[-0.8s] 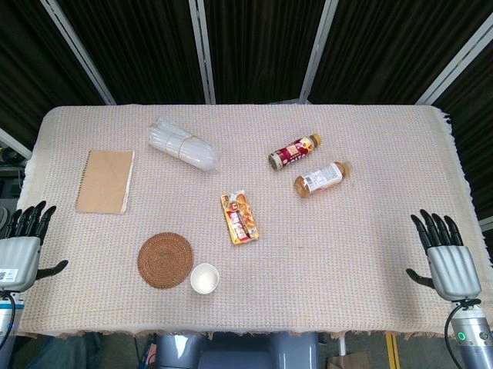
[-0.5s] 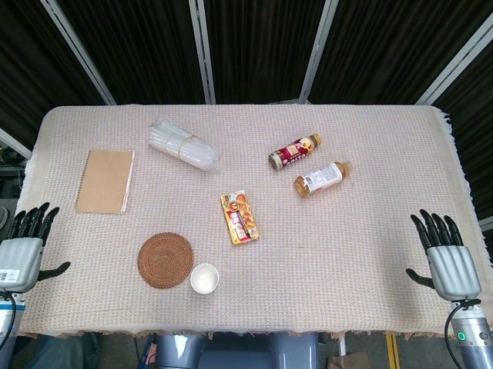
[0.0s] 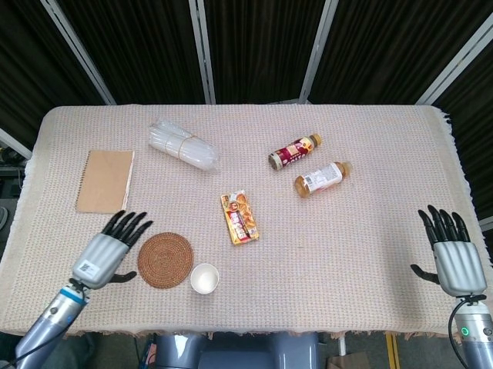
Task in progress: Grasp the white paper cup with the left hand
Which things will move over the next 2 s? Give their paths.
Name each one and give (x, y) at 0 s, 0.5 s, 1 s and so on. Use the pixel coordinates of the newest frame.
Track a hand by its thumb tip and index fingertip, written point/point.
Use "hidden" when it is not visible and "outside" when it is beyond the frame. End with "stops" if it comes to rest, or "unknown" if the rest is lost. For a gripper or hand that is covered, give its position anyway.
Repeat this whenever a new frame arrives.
white paper cup: (204, 278) (204, 278) (204, 280) (187, 263) (167, 252)
left hand: (136, 273)/(153, 221) (203, 287)/(230, 258) (199, 289)/(225, 266) (177, 273)/(202, 248) (155, 264)/(178, 235)
right hand: (411, 265)/(419, 210) (424, 259)/(437, 204) (429, 257)/(443, 202) stops

